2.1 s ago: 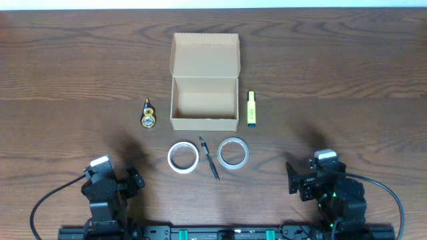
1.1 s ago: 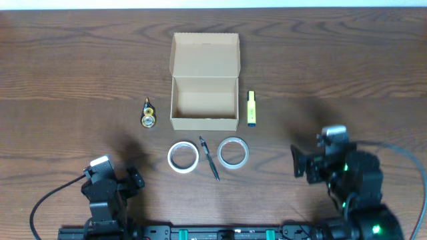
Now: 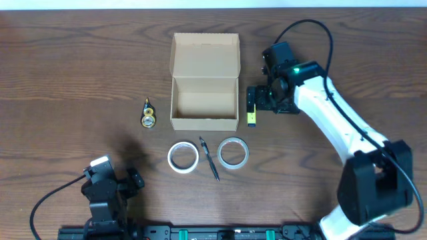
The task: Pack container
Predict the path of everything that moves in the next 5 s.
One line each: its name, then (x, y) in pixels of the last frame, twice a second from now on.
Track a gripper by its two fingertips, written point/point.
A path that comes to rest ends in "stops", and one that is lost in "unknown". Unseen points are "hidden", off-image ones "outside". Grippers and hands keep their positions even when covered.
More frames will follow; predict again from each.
yellow highlighter: (252, 109) (252, 109) (254, 109) (259, 109) (265, 108) (248, 87) (221, 94) (218, 95) (218, 103) (218, 107) (218, 107)
robot's right gripper: (248, 106)/(280, 108) (246, 98)/(277, 99) (250, 112)/(271, 113) (257, 112)/(262, 112) (262, 115)/(267, 115) (241, 75)/(246, 75) (217, 100)/(221, 98) (218, 102)/(221, 99) (216, 107)/(223, 101) (208, 92)/(216, 85) (210, 96)/(237, 74)

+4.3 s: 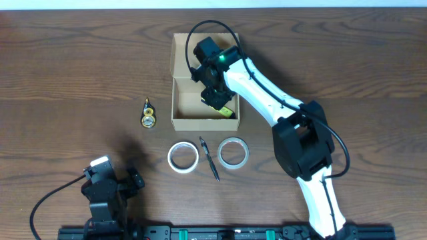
clear tape roll: (233, 153) (233, 153) (233, 153) (233, 153) (233, 153) (233, 153) (236, 155) (244, 160) (240, 146) (229, 119) (218, 95)
robot's right gripper: (214, 105)/(222, 98) (202, 90)/(227, 68) (230, 90)/(262, 68) (263, 153)/(296, 137) (244, 164)/(275, 159) (241, 152)/(265, 154) (247, 153)/(256, 154) (258, 160)/(258, 160) (259, 150)/(259, 150) (228, 83)/(228, 83) (227, 85)/(227, 85)

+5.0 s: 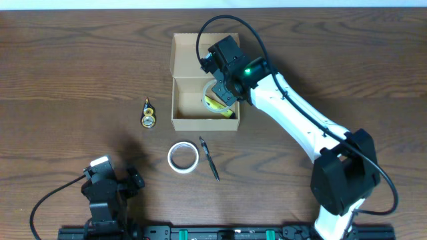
clear tape roll: (218, 95) (217, 101) (215, 107) stops
robot's right gripper: (227, 85)/(227, 85) (223, 95)/(223, 94) (219, 100)/(223, 95) (195, 95)/(213, 74) (207, 100)/(231, 78) (241, 152)/(272, 132) (212, 176)/(239, 157) (207, 179)/(226, 164) (213, 171)/(215, 169) (226, 177)/(226, 177) (223, 125)/(223, 125)

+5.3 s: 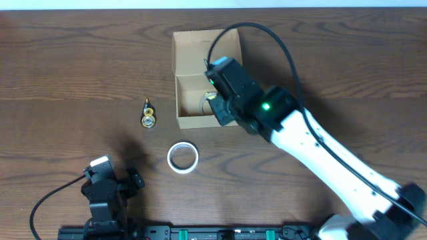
black pen: (220, 87) (207, 84) hidden (204, 110) (202, 114) stops
robot's right gripper: (223, 98)/(223, 98) (218, 101)/(218, 101) (219, 106)/(219, 106) (211, 104)/(218, 99) (199, 96)/(227, 76) (226, 109)/(261, 89) (282, 168)/(320, 147) (282, 165)/(317, 149) (292, 165)/(326, 156) (290, 173)/(323, 164) (290, 173)/(322, 164)

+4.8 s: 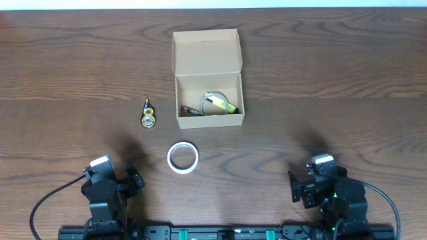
black and yellow correction tape dispenser: (148, 113) (148, 113) (148, 113) (148, 113) (148, 113) (148, 113) (148, 113) (148, 113) (148, 113) (151, 112) (155, 106)
robot's left gripper: (99, 174)/(130, 162) (99, 171)/(130, 160) (96, 128)/(131, 121) (99, 107)/(134, 98) (111, 108)/(143, 100) (122, 97)/(152, 95) (128, 106)/(157, 105) (129, 113)/(158, 113) (139, 114)/(157, 115) (147, 113)/(156, 113) (143, 97)/(153, 97)

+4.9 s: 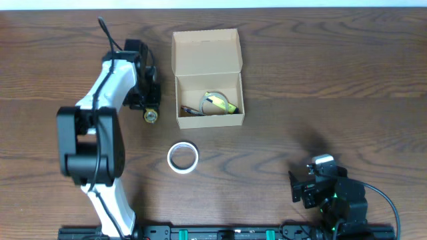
black and yellow correction tape dispenser: (151, 108) (169, 100) (186, 93) (198, 92) (201, 99) (200, 101) (193, 106) (187, 105) stops
robot's left gripper: (146, 106)/(155, 106) (150, 73)/(160, 74) (182, 67)/(191, 70) (196, 90)/(205, 93) (198, 96)/(206, 99) (197, 96)/(208, 100) (195, 95)/(209, 100) (188, 77)/(213, 84) (164, 120)/(193, 117) (163, 159)/(188, 144) (164, 170)/(184, 149)

